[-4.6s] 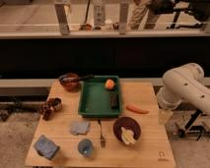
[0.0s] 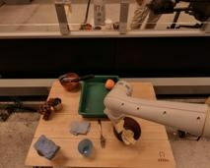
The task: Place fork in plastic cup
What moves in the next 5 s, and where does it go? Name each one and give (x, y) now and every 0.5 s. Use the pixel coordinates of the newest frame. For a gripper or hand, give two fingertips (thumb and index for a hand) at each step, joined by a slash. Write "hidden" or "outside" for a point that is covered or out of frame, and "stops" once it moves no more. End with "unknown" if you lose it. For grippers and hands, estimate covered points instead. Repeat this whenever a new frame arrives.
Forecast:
human hand on the left: outside outside outside outside (103, 29)/(98, 30) (103, 27)/(98, 28) (103, 24)/(98, 24) (103, 21)/(98, 21) (103, 17)/(98, 17) (103, 14)/(99, 14) (94, 19)/(89, 19)
robot's right gripper: (119, 130)/(105, 111) (116, 131)/(102, 113) (116, 128)/(99, 113) (115, 126)/(95, 117) (112, 125)/(91, 122) (110, 126)/(88, 124) (109, 124)/(87, 122) (109, 124)/(88, 124) (110, 125)/(89, 126) (105, 126)/(93, 126) (100, 126)/(98, 126)

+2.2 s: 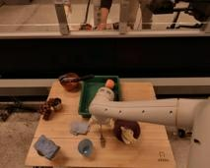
human hand on the left: (103, 29)/(98, 30) (103, 26)/(98, 26) (103, 23)/(98, 23) (103, 19)/(98, 19) (103, 16)/(99, 16) (103, 13)/(99, 12) (87, 23)/(82, 23) (86, 27)/(81, 29) (79, 27)/(73, 29) (80, 27)/(74, 29) (83, 26)/(77, 29)
human hand on the right: outside outside outside outside outside (127, 28)/(130, 30) (126, 28)/(129, 30) (126, 28)/(129, 30) (127, 28)/(130, 30) (127, 28)/(130, 30) (129, 22)/(131, 25)
robot's right gripper: (111, 126)/(89, 123) (110, 125)/(88, 123) (109, 124)/(86, 123) (110, 125)/(89, 124) (109, 126)/(89, 126) (101, 127)/(96, 127) (101, 125)/(97, 125) (109, 126)/(92, 127) (111, 126)/(90, 129) (110, 127)/(90, 130) (109, 128)/(90, 131)

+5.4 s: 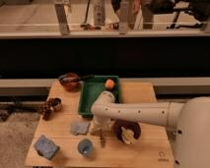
metal fork: (101, 134) (101, 134) (101, 134) (101, 134) (100, 133) (100, 128) (101, 126) (102, 129) (98, 130) (97, 135) (93, 140)
robot's right gripper: (109, 129)/(90, 132) (108, 129)/(93, 132) (105, 130)/(96, 131) (99, 131)/(98, 131) (99, 129)/(98, 130) (99, 127)/(98, 127) (102, 128)/(101, 129) (102, 130)/(100, 131) (99, 131)/(98, 132) (97, 132)/(96, 133) (94, 137)/(93, 137)

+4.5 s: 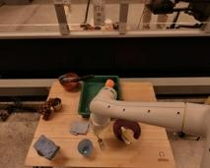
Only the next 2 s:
metal fork: (97, 135) (93, 140) (89, 144) (87, 148) (86, 150)
robot's right gripper: (97, 132)/(96, 133) (94, 137)/(93, 137) (90, 141)/(89, 141) (86, 143)/(84, 144) (85, 146)/(84, 147)

